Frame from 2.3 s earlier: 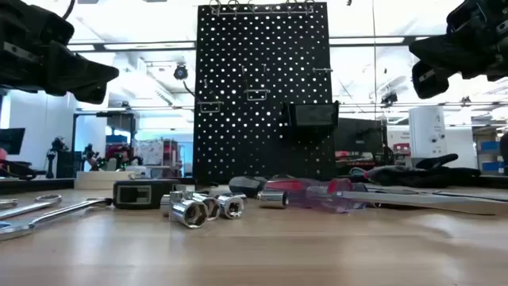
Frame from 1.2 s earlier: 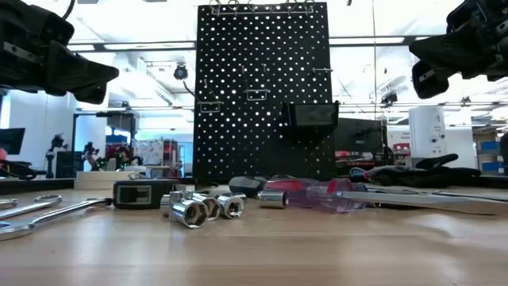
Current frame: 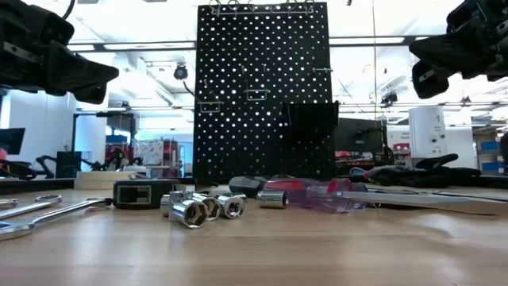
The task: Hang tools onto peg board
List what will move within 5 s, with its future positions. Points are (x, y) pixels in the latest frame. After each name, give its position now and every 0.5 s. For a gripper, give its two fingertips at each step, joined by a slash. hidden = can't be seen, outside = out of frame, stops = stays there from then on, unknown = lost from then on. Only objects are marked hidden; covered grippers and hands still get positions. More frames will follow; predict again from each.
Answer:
black-handled pliers: (448, 195) (448, 195) (448, 195) (448, 195) (448, 195) (448, 195) (448, 195) (447, 194) (420, 161) (388, 124) (336, 119)
robot's left gripper: (116, 75)/(116, 75) (123, 64)/(123, 64) (124, 61)/(124, 61) (125, 57)/(124, 57) (136, 82)/(135, 78) (140, 97)/(140, 93) (138, 125)/(138, 122) (137, 128)/(138, 125) (141, 116)/(143, 113) (152, 88)/(153, 83) (179, 80)/(179, 73)
robot's right gripper: (412, 46)/(412, 46) (412, 45)/(412, 45) (391, 89)/(391, 89) (405, 153)/(405, 153) (398, 166)/(399, 168) (407, 170)/(420, 188) (433, 211)/(448, 218) (464, 215)/(470, 214) (454, 181)/(456, 181) (379, 120)/(381, 120) (334, 115)/(334, 114)

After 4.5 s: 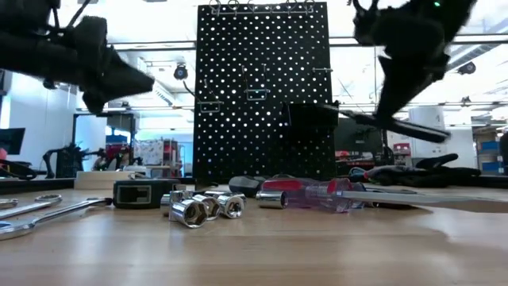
black-handled pliers: (391, 125) (337, 119) (315, 118) (312, 114) (304, 122) (309, 116) (293, 61) (279, 7) (302, 2) (310, 3) (317, 9)
robot's left gripper: (150, 91)/(152, 86) (176, 80)/(176, 73) (232, 85)/(234, 69) (255, 110)/(260, 94) (259, 100)/(260, 93) (263, 90)/(263, 89) (264, 45)/(264, 45) (232, 13)/(232, 13) (255, 11)/(255, 11) outside (273, 17)/(273, 17)
robot's right gripper: (383, 124)/(385, 124) (336, 115)/(337, 114) (314, 115)/(314, 113) (310, 107)/(311, 105) (310, 106)/(311, 104) (311, 86)/(314, 85) (367, 55)/(379, 68) (347, 42)/(356, 72) (325, 29)/(328, 56) (340, 18)/(335, 41) (327, 9)/(325, 29)

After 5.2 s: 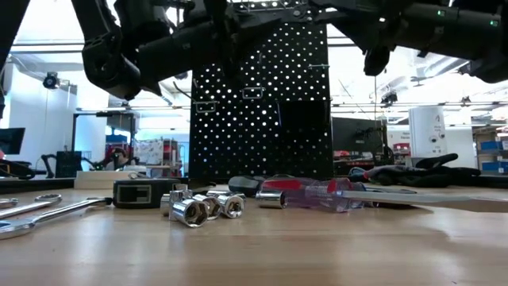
black-handled pliers: (321, 13) (326, 9) (334, 8) (325, 27) (316, 44) (313, 50) (306, 52) (291, 44) (291, 45) (296, 49) (301, 53)
black pegboard: (260, 91) (260, 91) (260, 91) (257, 91) (255, 90) (255, 90) (252, 90) (241, 87) (242, 88) (246, 89) (249, 90)
chrome socket: (271, 199) (271, 199) (271, 199) (271, 199) (271, 199) (271, 199) (271, 199) (263, 201) (259, 202) (263, 201) (266, 201)
gray-and-black-handled tool: (266, 189) (266, 189) (266, 189) (266, 189) (266, 189) (266, 189) (266, 189) (251, 189) stops
robot's left gripper: (278, 18)/(278, 18) (285, 39)/(285, 34) (262, 55)/(260, 39) (240, 50)/(239, 37) (234, 62)/(233, 52) (234, 68)/(234, 58) (225, 60)/(224, 50) (185, 34)/(183, 22) (170, 27)/(169, 18) (161, 43)/(163, 37) (157, 44)/(161, 40)
robot's right gripper: (330, 4)/(328, 18) (330, 1)/(329, 3) outside (331, 5)/(331, 6) (322, 31)/(322, 31) (313, 39)/(313, 42) (330, 6)/(332, 16) (328, 8)/(331, 23) (309, 1)/(314, 12) (301, 16)/(305, 21) (310, 27)/(312, 30)

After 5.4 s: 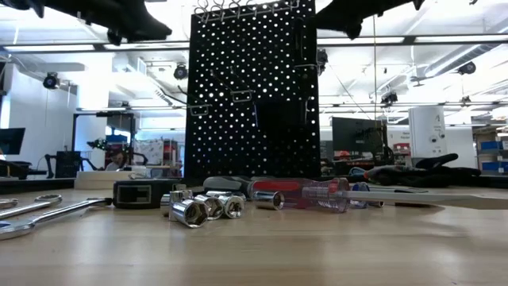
black-handled pliers: (305, 56) (311, 56) (316, 55) (311, 58) (306, 61) (303, 64) (305, 64) (308, 64) stops
black pegboard: (252, 91) (259, 91) (263, 92) (257, 93) (251, 94) (247, 95) (250, 95) (252, 95) stops
robot's left gripper: (166, 36)/(171, 32) (182, 57)/(188, 52) (200, 72)/(202, 64) (192, 57)/(191, 45) (175, 38)/(174, 24) (169, 34)/(169, 20) (162, 37)/(161, 23) (160, 84)/(161, 72) (158, 137)/(163, 125) (186, 122)/(189, 113) (171, 123)/(172, 118)
robot's right gripper: (311, 20)/(312, 24) (315, 16)/(316, 26) (308, 36)/(309, 43) (295, 49)/(296, 54) (284, 49)/(284, 53) (291, 47)/(291, 50) (303, 41)/(304, 45) (331, 14)/(334, 24) (335, 67)/(338, 80) (312, 105)/(319, 120) (312, 189)/(326, 191)

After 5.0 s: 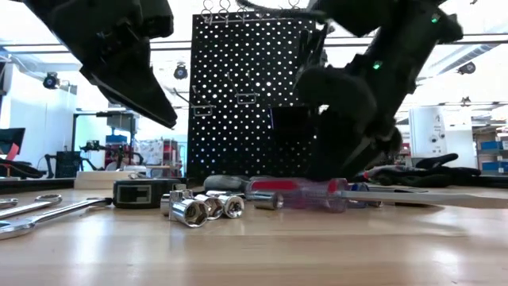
blue-handled screwdriver: (357, 195) (365, 189) (362, 105) hidden hidden hidden hidden hidden hidden hidden hidden
red-handled screwdriver: (351, 195) (340, 195) stops
chrome socket: (268, 200) (250, 203) stops
gray-and-black-handled tool: (251, 188) (225, 188) stops
robot's left gripper: (171, 123)/(172, 118) (170, 125)/(170, 122) (172, 123)/(173, 121) (179, 106)/(180, 105) (177, 79)/(178, 75) (178, 75)/(179, 71) (176, 80)/(178, 77) stops
robot's right gripper: (312, 189)/(326, 191) (323, 207)/(329, 205) (314, 116)/(319, 120) outside outside outside outside outside outside outside outside

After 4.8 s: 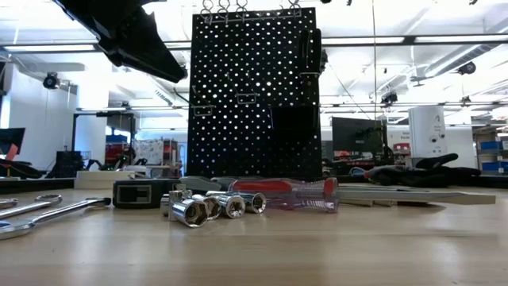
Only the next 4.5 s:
robot's left gripper: (178, 79)/(181, 76) (178, 79)/(181, 76) (178, 79)/(181, 76) (177, 80)/(181, 76) (177, 80)/(181, 76) (182, 75)/(187, 70) (182, 75)/(186, 71) (178, 80)/(182, 76) (176, 82)/(179, 78) (188, 106)/(191, 106)
robot's right gripper: outside outside outside outside outside/(331, 0) outside (296, 11)/(296, 11) (305, 7)/(305, 7) (345, 55)/(347, 62) (351, 108)/(353, 120)

